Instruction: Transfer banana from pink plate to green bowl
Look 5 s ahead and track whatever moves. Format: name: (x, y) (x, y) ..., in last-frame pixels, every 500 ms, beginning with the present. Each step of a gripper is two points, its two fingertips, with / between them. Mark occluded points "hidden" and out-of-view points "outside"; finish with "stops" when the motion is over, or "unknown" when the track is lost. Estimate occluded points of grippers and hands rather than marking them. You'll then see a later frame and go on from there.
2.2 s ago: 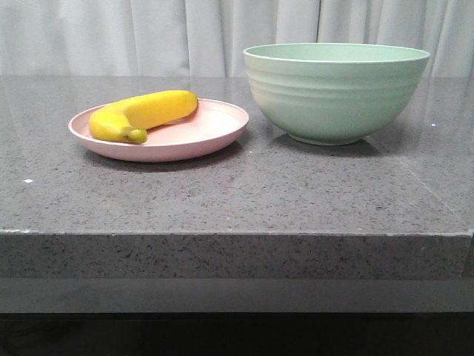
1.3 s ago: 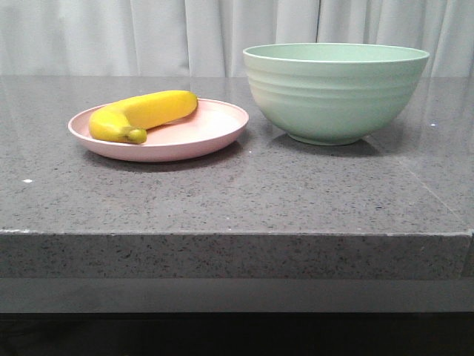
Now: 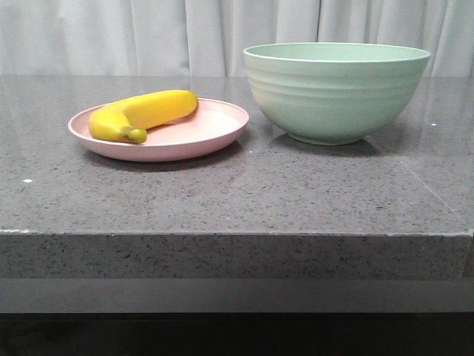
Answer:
yellow banana: (141, 113) (141, 113) (141, 113) (141, 113) (141, 113) (141, 113) (140, 113) (142, 114) (149, 57) hidden hidden
left gripper: outside outside outside (70, 62)/(149, 55) (89, 102)/(163, 104) (91, 114)/(159, 118) (92, 125)/(154, 132) (94, 127)/(150, 139) (95, 62)/(154, 82) outside outside

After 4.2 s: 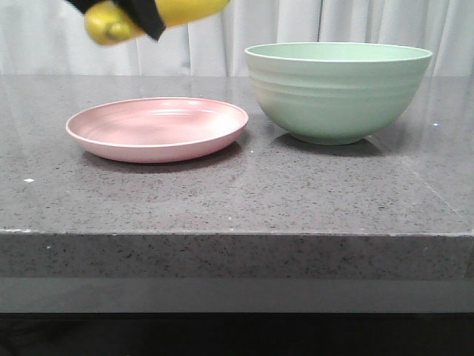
yellow banana: (152, 11) hidden hidden hidden hidden hidden hidden hidden (170, 1) (217, 1) (278, 9)

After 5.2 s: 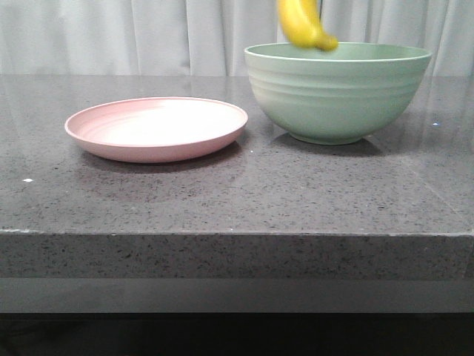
yellow banana: (303, 15) (318, 48) (318, 61) (318, 68) (319, 73) stops

